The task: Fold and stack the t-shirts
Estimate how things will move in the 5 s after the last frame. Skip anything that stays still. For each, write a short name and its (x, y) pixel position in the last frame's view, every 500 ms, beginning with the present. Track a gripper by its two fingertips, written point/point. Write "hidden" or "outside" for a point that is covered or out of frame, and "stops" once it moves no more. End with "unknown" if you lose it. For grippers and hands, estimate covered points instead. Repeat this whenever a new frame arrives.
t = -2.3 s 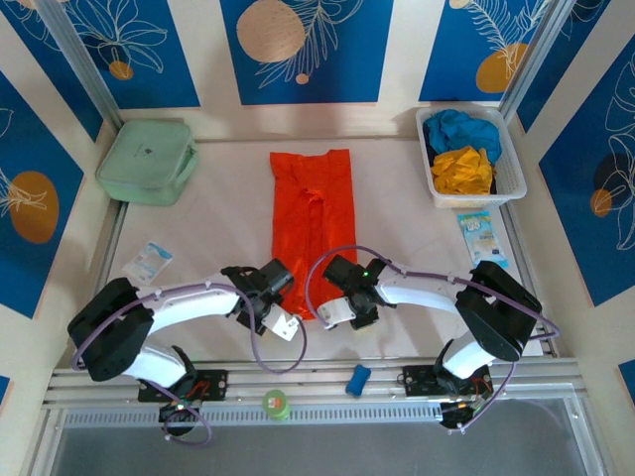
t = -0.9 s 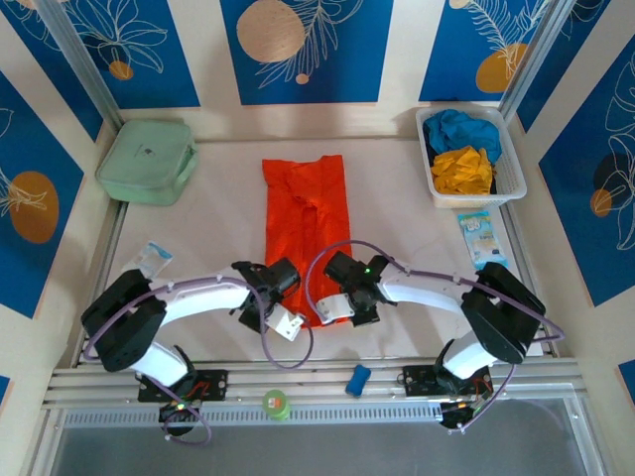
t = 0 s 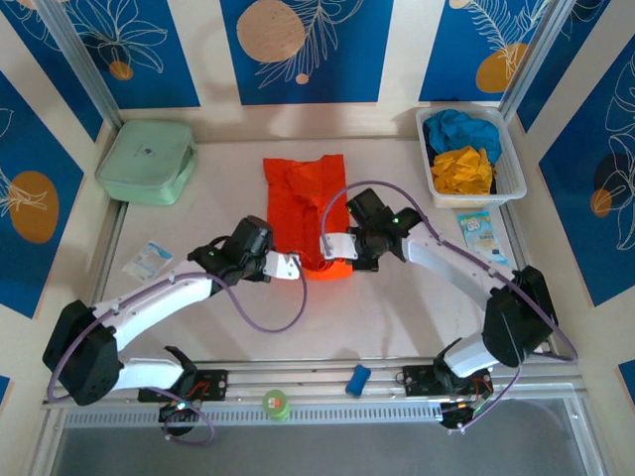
robot's left gripper: (272, 253)/(272, 253) (269, 225)/(269, 226) (269, 223)/(269, 223) (265, 199)/(270, 220) (224, 141)/(251, 169) (252, 170)/(265, 209) (265, 221)/(258, 255) (266, 229)/(259, 258) (273, 249)/(263, 273) stops
robot's right gripper: (350, 257)/(350, 257) (344, 227)/(344, 227) (344, 222)/(344, 222) (342, 212)/(348, 199) (347, 178)/(360, 157) (344, 224)/(346, 197) (355, 274)/(344, 252) (352, 272)/(343, 255) (347, 267)/(343, 260) stops

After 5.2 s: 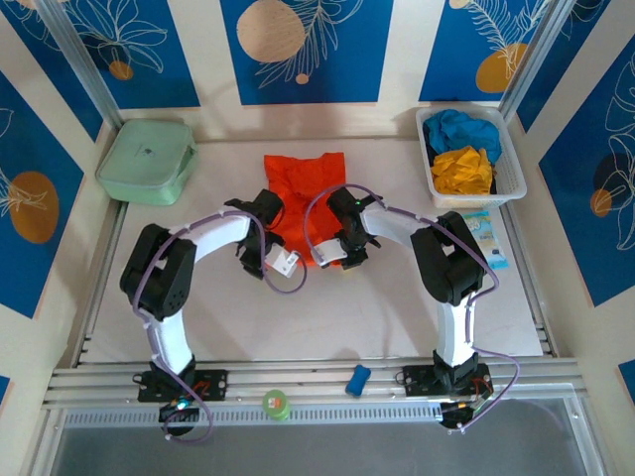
red-orange t-shirt: (308, 211) (308, 212) (308, 214) (315, 219) (315, 234) (304, 248) (301, 254) (299, 258) (296, 250) (298, 245) (300, 233)
robot's left gripper: (276, 256)/(264, 274) (276, 259)/(267, 273) (273, 264)/(273, 264) (274, 262)/(274, 262) (274, 269)/(274, 269) (261, 294)/(261, 294) (256, 291)/(256, 292) (258, 246)/(258, 247) (257, 229)/(257, 229) (269, 214)/(269, 214) (280, 205)/(280, 205)
robot's right gripper: (346, 265)/(344, 261) (345, 265)/(344, 262) (344, 264)/(344, 264) (349, 270)/(349, 270) (349, 289)/(349, 289) (349, 303)/(349, 303) (349, 298)/(349, 298) (345, 248)/(345, 248) (337, 224)/(337, 224) (340, 225)/(340, 225) (342, 225)/(342, 221)

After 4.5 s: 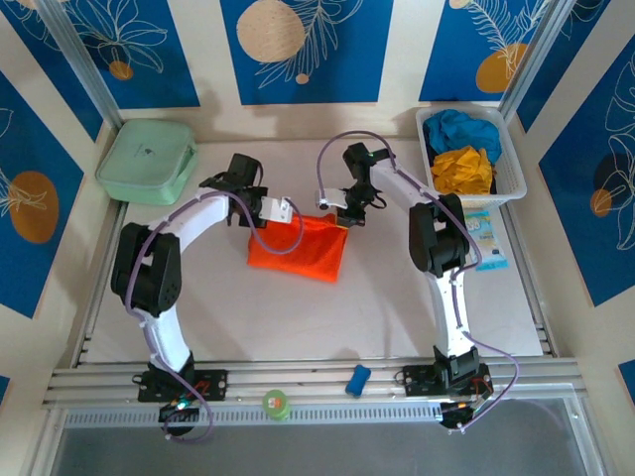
red-orange t-shirt: (298, 245) (300, 233) (302, 225) (302, 225) (302, 225) (302, 225) (302, 225) (302, 217) (308, 198) (314, 175) (314, 170)
robot's left gripper: (269, 213)/(269, 214) (280, 205)/(280, 205) (272, 156)/(280, 184) (221, 91)/(255, 117) (225, 164)/(256, 179) (250, 204)/(273, 210) (262, 216)/(278, 220) (273, 222)/(277, 222) (284, 197)/(285, 197) (284, 180)/(285, 180) (277, 173)/(290, 175)
robot's right gripper: (340, 225)/(340, 225) (342, 225)/(342, 221) (343, 194)/(353, 176) (354, 143)/(379, 128) (342, 218)/(368, 220) (324, 242)/(347, 251) (329, 243)/(342, 251) (334, 234)/(334, 234) (345, 195)/(345, 195) (347, 176)/(347, 176) (347, 171)/(353, 175)

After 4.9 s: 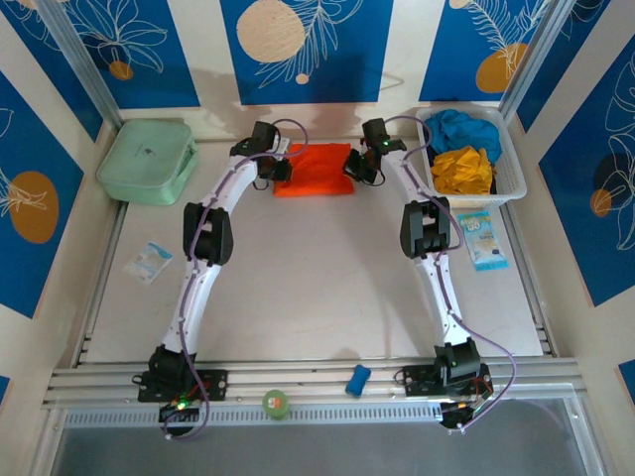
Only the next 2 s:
robot's left gripper: (281, 174)/(287, 175) (265, 160)/(293, 165) (231, 106)/(268, 114) (184, 179)/(223, 184) (188, 242)/(223, 246)
robot's right gripper: (348, 174)/(348, 174) (346, 157)/(371, 170) (371, 120)/(401, 134) (411, 185)/(446, 190) (404, 233)/(437, 232)

